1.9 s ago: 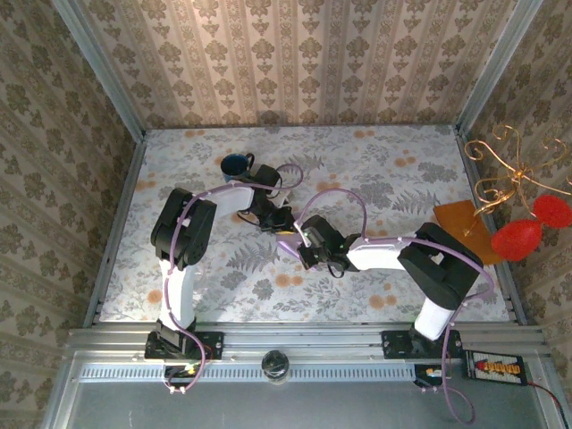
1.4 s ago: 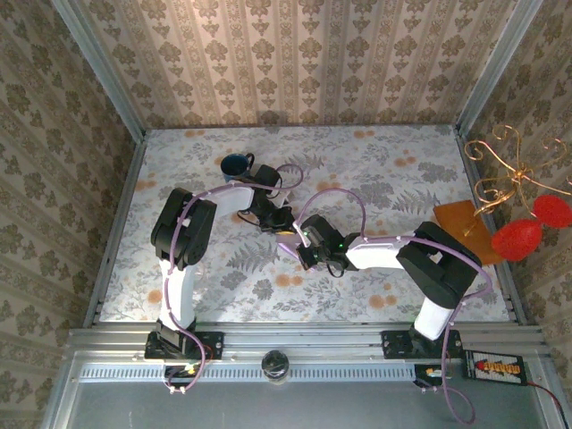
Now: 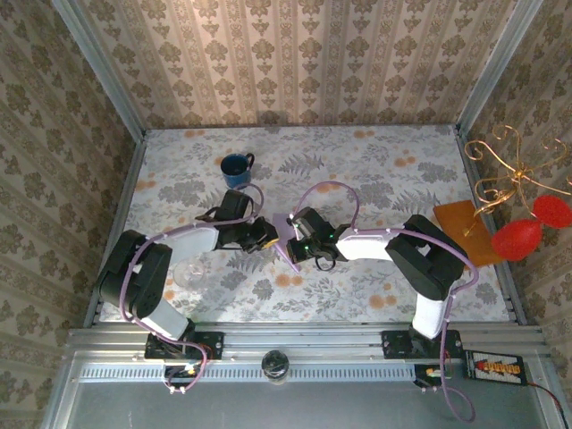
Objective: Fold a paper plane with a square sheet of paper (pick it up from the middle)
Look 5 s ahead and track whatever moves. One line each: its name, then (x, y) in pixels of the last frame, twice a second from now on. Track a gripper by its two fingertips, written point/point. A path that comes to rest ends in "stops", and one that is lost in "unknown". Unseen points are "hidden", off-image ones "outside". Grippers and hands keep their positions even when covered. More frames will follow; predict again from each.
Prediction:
robot's right gripper: (292, 249)/(292, 249) (291, 249)/(292, 249) (291, 249)/(292, 249) (291, 249)/(293, 249) (292, 249)/(292, 249) (290, 249)/(297, 247) (291, 243)/(297, 242) (287, 257)/(287, 256) (286, 258)/(287, 258) stops

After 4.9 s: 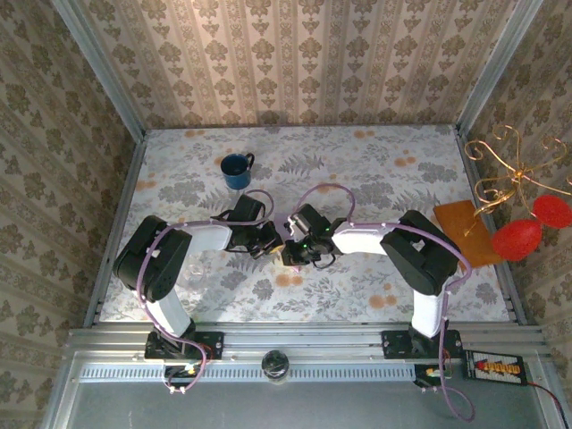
robot's left gripper: (281, 245)/(281, 245) (281, 245)/(281, 245) (281, 245)/(281, 245) (282, 245)/(282, 245) (283, 237)/(283, 237) (287, 248)/(287, 248) (286, 250)/(286, 250) (277, 243)/(277, 243) (262, 232)/(262, 232) (261, 234)/(269, 229) (269, 242)/(278, 235)
robot's right gripper: (286, 261)/(287, 261) (296, 271)/(297, 271) (300, 263)/(303, 263) (292, 260)/(292, 260) (291, 260)/(292, 260) (291, 260)/(291, 260) (291, 260)/(291, 260) (293, 261)/(293, 261) (294, 260)/(295, 260) (293, 246)/(302, 246) (299, 245)/(306, 246)

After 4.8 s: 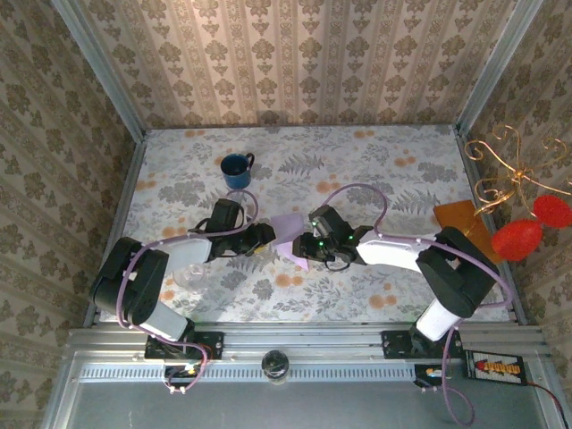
robot's left gripper: (266, 243)/(276, 237) (270, 244)/(278, 237) (269, 247)/(278, 240) (273, 246)/(278, 242) (273, 246)/(276, 243) (273, 245)/(277, 242) (274, 244)/(277, 242) (280, 242)/(283, 239) (280, 240)/(284, 237) (282, 241)/(283, 240) (281, 232)/(281, 232)
robot's right gripper: (297, 248)/(306, 249) (298, 241)/(304, 243) (298, 244)/(303, 245) (299, 245)/(304, 246) (299, 245)/(304, 247) (300, 245)/(304, 247) (299, 245)/(304, 246) (299, 245)/(303, 246) (299, 245)/(303, 246) (298, 244)/(304, 245) (309, 235)/(323, 233)

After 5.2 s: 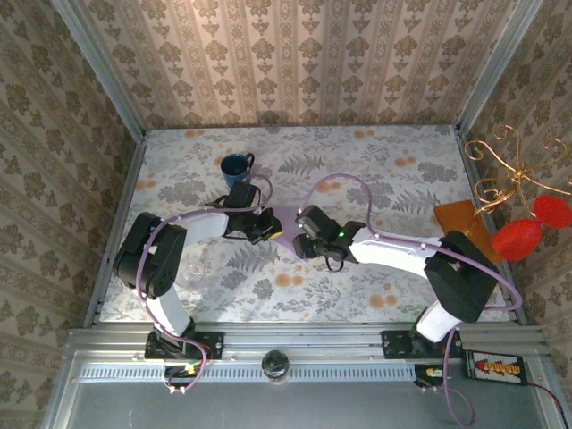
robot's left gripper: (281, 232)/(282, 231) (281, 232)/(282, 232) (282, 233)/(282, 233) (282, 233)/(282, 233) (283, 231)/(283, 231) (283, 231)/(283, 231) (282, 232)/(283, 231) (260, 224)/(265, 219) (270, 235)/(272, 234) stops
robot's right gripper: (301, 243)/(314, 239) (293, 250)/(302, 245) stops

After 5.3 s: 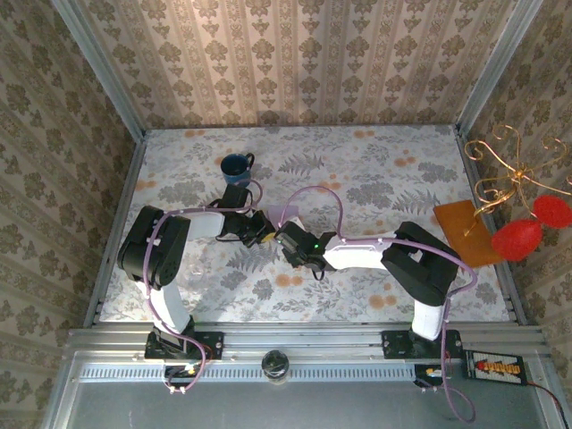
robot's left gripper: (273, 235)/(275, 233) (277, 236)/(278, 235) (276, 236)/(277, 235) (266, 229)/(268, 228) (275, 228)/(278, 225) (289, 235)/(291, 233) (294, 231)/(296, 229) stops

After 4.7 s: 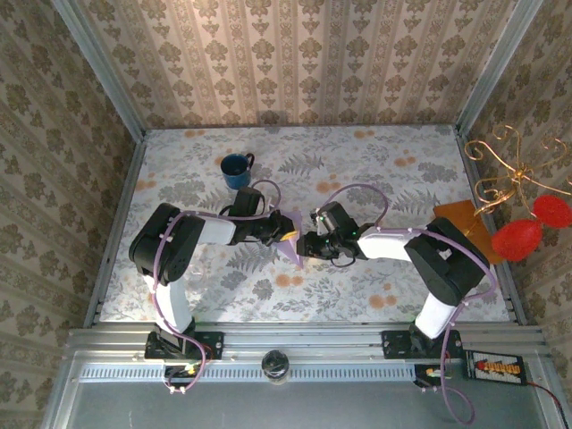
robot's right gripper: (299, 249)/(307, 250) (298, 250)/(308, 251) (301, 251)/(307, 252) (301, 251)/(307, 252) (300, 255)/(307, 256) (302, 257)/(305, 257) (301, 259)/(303, 259) (305, 260)/(307, 261) (308, 262)/(310, 263) (309, 262)/(311, 263) (309, 259)/(315, 260)

